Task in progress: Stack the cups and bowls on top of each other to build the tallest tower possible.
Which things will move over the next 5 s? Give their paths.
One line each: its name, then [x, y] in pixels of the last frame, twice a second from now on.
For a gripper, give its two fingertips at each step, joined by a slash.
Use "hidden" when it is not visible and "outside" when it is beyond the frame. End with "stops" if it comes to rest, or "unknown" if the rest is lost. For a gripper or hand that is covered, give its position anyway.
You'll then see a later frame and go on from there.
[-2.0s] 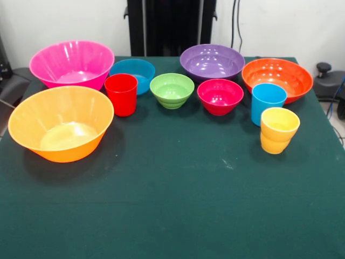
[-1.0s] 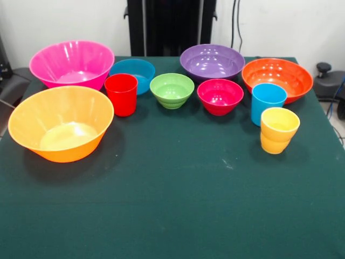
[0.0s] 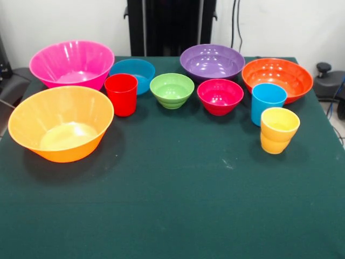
gripper: outside [236, 18]/[218, 18] [230, 40]/[213, 40] [228, 43]/[212, 44] [225, 43]/[209, 44] [213, 44]/[197, 45] [211, 31]/[195, 32] [210, 19]/[194, 20] [211, 24]/[195, 25] [210, 41]/[195, 42] [209, 50]/[194, 51]

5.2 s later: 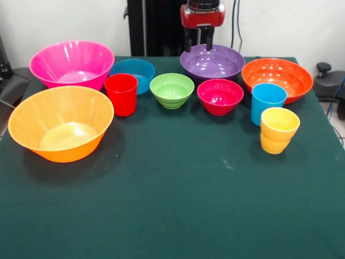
gripper: [209, 50]/[194, 51] [209, 49]/[193, 50] [210, 47]/[194, 48] [208, 59]/[192, 60] [207, 69]/[190, 70] [207, 70]/[190, 71] [206, 80]/[189, 81] [204, 88]/[187, 89] stops

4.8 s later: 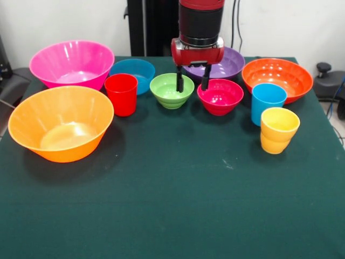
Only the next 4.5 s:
gripper: [204, 90]/[186, 91] [204, 90]/[186, 91] [205, 85]/[187, 86] [207, 66]/[189, 67] [208, 59]/[189, 60] [208, 59]/[190, 60] [210, 59]/[191, 59] [217, 53]/[200, 49] [213, 39]/[200, 32] [202, 33]/[191, 25]

